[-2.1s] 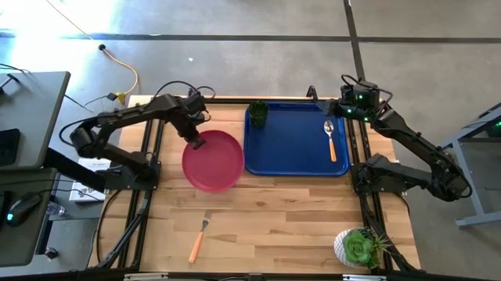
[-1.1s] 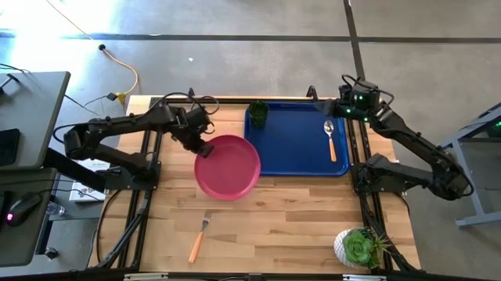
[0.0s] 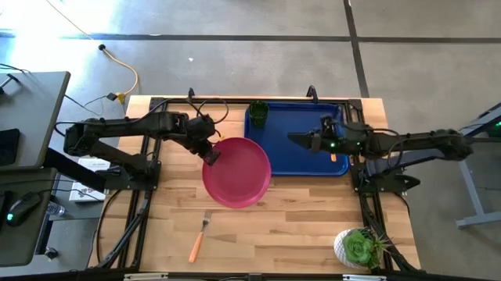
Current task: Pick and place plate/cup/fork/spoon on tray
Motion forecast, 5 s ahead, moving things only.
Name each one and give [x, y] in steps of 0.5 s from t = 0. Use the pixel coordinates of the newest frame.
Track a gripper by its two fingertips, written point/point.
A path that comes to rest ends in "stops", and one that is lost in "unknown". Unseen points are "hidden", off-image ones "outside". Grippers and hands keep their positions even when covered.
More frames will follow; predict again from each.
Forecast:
pink plate: [236, 173] [235, 172] [235, 169] [235, 170] [237, 170] [239, 170] [242, 170] [253, 171] [273, 163] [294, 146] [302, 137]
robot's right gripper: [289, 135]/[289, 134] [273, 146]/[277, 144] [269, 157]/[274, 155] [266, 159]/[271, 157] [265, 162]/[270, 160] [267, 159]/[269, 159] [269, 160]/[269, 160] [278, 160]/[278, 160] [298, 151]/[298, 151] [315, 129]/[315, 129] [330, 126]/[330, 126]

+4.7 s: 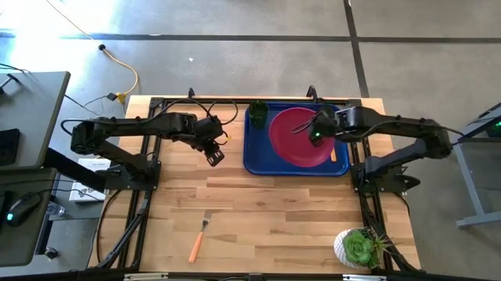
robot's left gripper: [215, 146]/[218, 150] [214, 143]/[217, 147] [214, 143]/[217, 147] [216, 142]/[219, 146] [220, 140]/[224, 144] [220, 140]/[224, 144] [220, 140]/[224, 144] [220, 140]/[224, 144] [227, 137]/[231, 140] [230, 131]/[235, 133] [231, 135]/[239, 138]
robot's right gripper: [325, 124]/[325, 124] [332, 129]/[332, 129] [323, 139]/[323, 139] [322, 143]/[322, 143] [318, 144]/[318, 144] [317, 146]/[318, 147] [316, 145]/[319, 147] [317, 144]/[322, 146] [319, 130]/[323, 131] [316, 105]/[321, 105] [315, 103]/[319, 103]

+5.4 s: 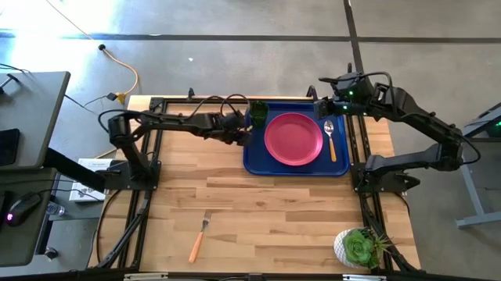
pink plate: [294, 139] [294, 139] [294, 139] [293, 139] [289, 139] [281, 139] [272, 140] [264, 140] [261, 140] stops
blue tray: [296, 139] [296, 139] [296, 139] [296, 139] [292, 139] [283, 139] [274, 140] [267, 140] [263, 140] stops
green cup: [258, 114] [258, 114] [258, 114] [258, 114] [254, 114] [246, 113] [237, 113] [230, 113] stops
orange-handled spoon: [331, 140] [331, 140] [331, 140] [331, 140] [327, 141] [319, 141] [311, 142] [303, 143] stops
robot's left gripper: [237, 138]/[244, 140] [240, 141]/[247, 143] [239, 138]/[246, 140] [240, 137]/[247, 139] [238, 137]/[245, 139] [229, 138]/[237, 140] [222, 140]/[228, 142] [212, 140]/[217, 142] [211, 140]/[216, 141] [212, 138]/[218, 139] [205, 142]/[210, 144]
robot's right gripper: [314, 105]/[318, 104] [314, 105]/[318, 104] [314, 105]/[318, 104] [314, 105]/[318, 103] [314, 105]/[318, 103] [314, 105]/[318, 103] [314, 105]/[318, 103] [314, 105]/[318, 103] [314, 105]/[318, 104] [314, 106]/[318, 104] [315, 123]/[319, 122]

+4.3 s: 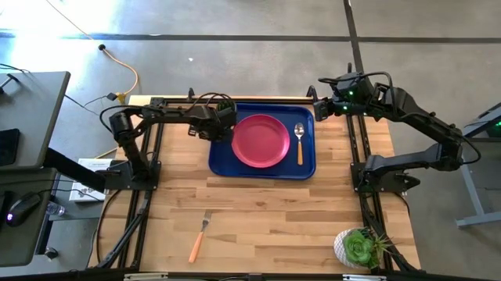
robot's left gripper: [211, 137]/[217, 138] [209, 141]/[214, 143] [205, 140]/[209, 143] [204, 142]/[207, 147] stops
robot's right gripper: [314, 105]/[318, 104] [312, 112]/[315, 111] [315, 141]/[319, 140] [299, 167]/[304, 166] [289, 187]/[294, 186] [283, 188]/[289, 187] [282, 182]/[288, 181] [282, 185]/[287, 183] [282, 179]/[287, 178] [281, 179]/[287, 178] [279, 188]/[284, 186]

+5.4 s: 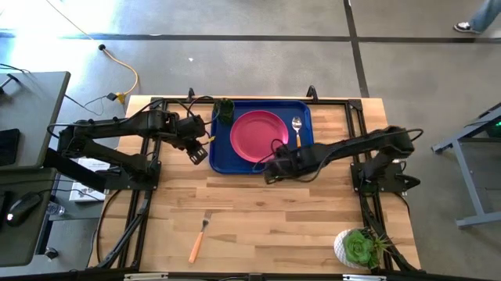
orange-handled fork: [200, 237] [200, 237] [200, 237] [200, 237] [200, 237] [200, 237] [200, 237] [204, 237] [239, 212] [251, 194] [255, 190]
robot's left gripper: [196, 143]/[200, 148] [193, 159]/[200, 164] [188, 186]/[197, 189] [188, 209]/[197, 211] [196, 227]/[205, 229] [196, 234]/[205, 236] [199, 236]/[201, 236] [204, 235]/[205, 235] [242, 212]/[243, 212] [258, 187]/[260, 187] [257, 187]/[259, 188]
robot's right gripper: [278, 173]/[283, 172] [288, 148]/[293, 146] [294, 141]/[299, 138] [294, 141]/[298, 137] [294, 141]/[298, 137] [294, 141]/[298, 137] [294, 141]/[298, 137] [294, 141]/[298, 137] [294, 140]/[297, 136] [297, 130]/[300, 127] [298, 128]/[302, 125]

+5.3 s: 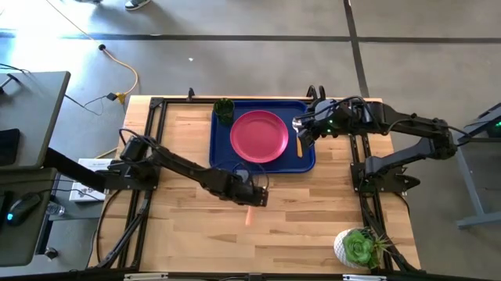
orange-handled fork: [252, 201] [249, 208] [246, 210] stops
robot's left gripper: [253, 198]/[255, 198] [249, 206]/[250, 206] [245, 206]/[247, 207] [244, 208]/[246, 208] [243, 208]/[248, 209] [240, 204]/[245, 205] [232, 190]/[236, 192] [214, 162]/[217, 166] [191, 150]/[194, 154] [173, 140]/[175, 145] [167, 136]/[169, 141]
robot's right gripper: [299, 129]/[302, 125] [299, 129]/[303, 125] [299, 129]/[303, 125] [299, 129]/[303, 126] [300, 129]/[303, 126] [299, 130]/[303, 127] [298, 137]/[301, 134] [289, 144]/[293, 143] [262, 154]/[266, 153] [244, 146]/[247, 145] [226, 155]/[230, 154]

